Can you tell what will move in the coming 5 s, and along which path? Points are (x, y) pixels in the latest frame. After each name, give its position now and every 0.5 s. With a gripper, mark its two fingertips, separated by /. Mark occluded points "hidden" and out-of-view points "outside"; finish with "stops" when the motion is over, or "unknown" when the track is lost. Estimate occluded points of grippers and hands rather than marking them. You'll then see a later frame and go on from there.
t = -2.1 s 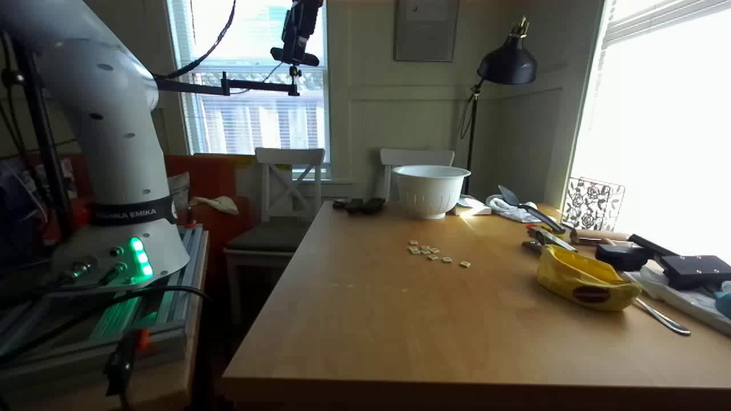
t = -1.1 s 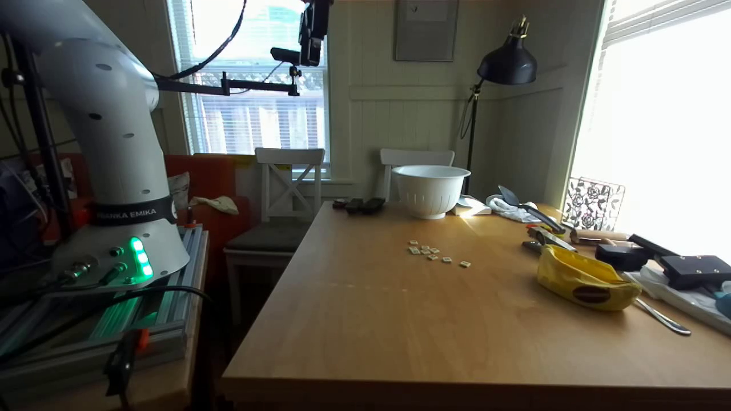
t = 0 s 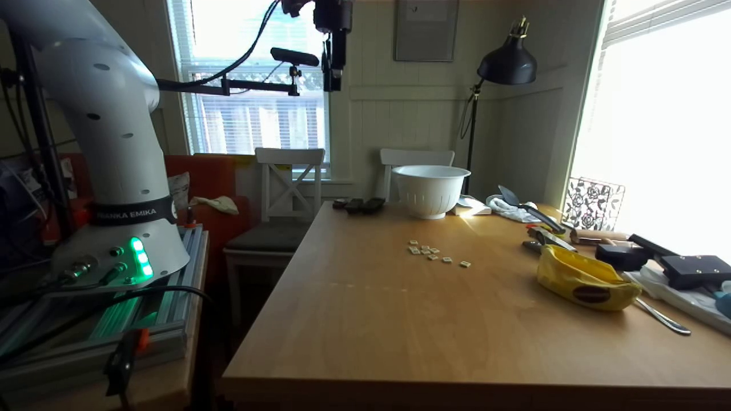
gripper: (337, 90)/(331, 91) (369, 124)/(360, 122) (390, 160)/(380, 154) (394, 164)/(383, 159) (404, 184)/(392, 178) (415, 211)/(402, 202) (418, 227)/(411, 221) (418, 238)/(418, 237) (416, 245)/(416, 245) stops

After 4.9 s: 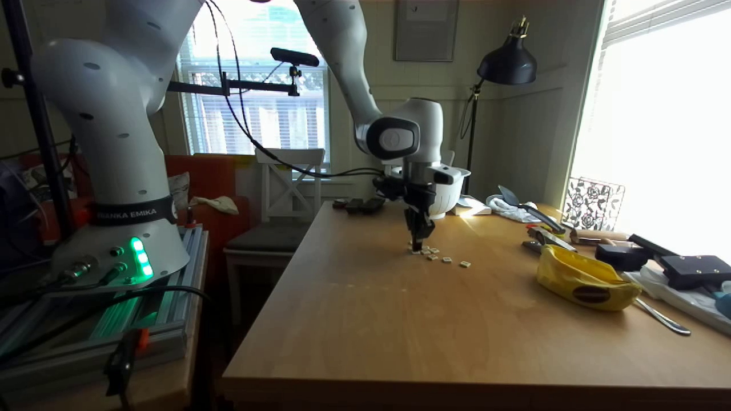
gripper: (418, 249)/(418, 249) (418, 250)/(418, 250) (416, 250)/(416, 250) (414, 251)/(414, 251) (411, 251)/(411, 251) (413, 246)/(413, 246) (421, 236)/(420, 236) (425, 234)/(425, 234) (428, 242)/(427, 242) (428, 247)/(428, 247) (427, 249)/(427, 249)

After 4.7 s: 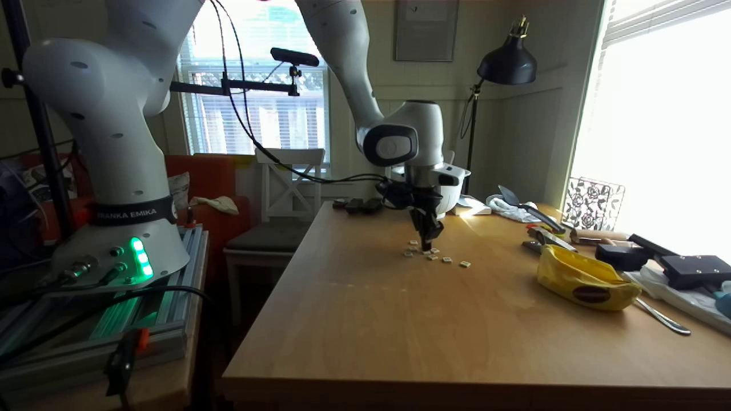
small cream letter tile: (426, 252) (427, 254) (426, 256) (420, 257) (415, 257) (411, 258) stops
gripper: (427, 249)/(427, 249) (428, 250)/(427, 250) (428, 252)/(428, 252) (422, 253)/(422, 253) (415, 255)/(415, 255) (413, 256)/(413, 256) stops

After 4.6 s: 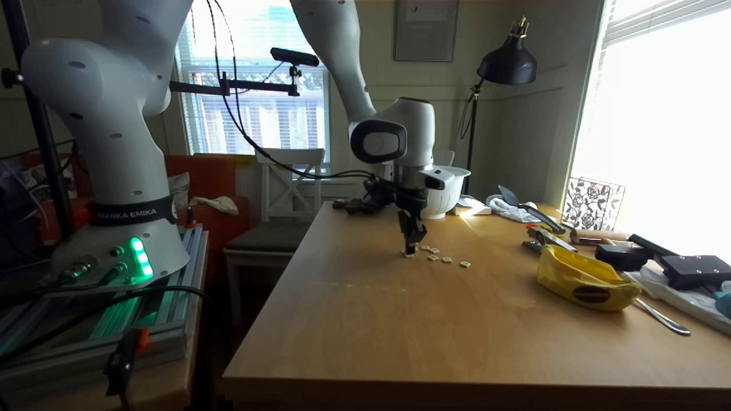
small cream letter tile: (434, 250) (434, 250) (434, 250) (434, 250) (434, 250) (434, 250) (434, 250) (434, 251) (432, 252) (427, 253) (420, 256)
gripper: (411, 252)/(411, 252) (410, 251)/(410, 251) (411, 251)/(411, 251) (418, 240)/(418, 239) (428, 232)/(428, 232) (435, 236)/(435, 236) (436, 245)/(436, 245) (435, 248)/(435, 248) (435, 249)/(435, 249) (428, 250)/(428, 250) (421, 253)/(421, 253)

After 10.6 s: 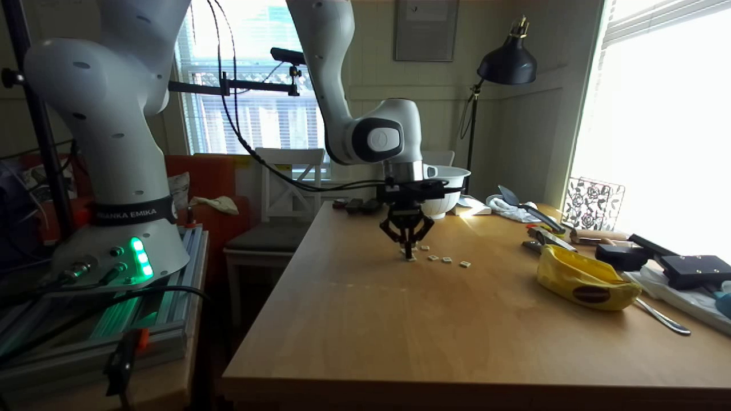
gripper: (410, 256)/(409, 256) (410, 256)/(409, 256) (411, 254)/(411, 254) (412, 254)/(411, 254) (412, 255)/(411, 255) (411, 257)/(411, 257) (411, 257)/(411, 257) (412, 257)/(412, 257) (413, 256)/(413, 256) (416, 253)/(416, 253) (423, 248)/(422, 248)

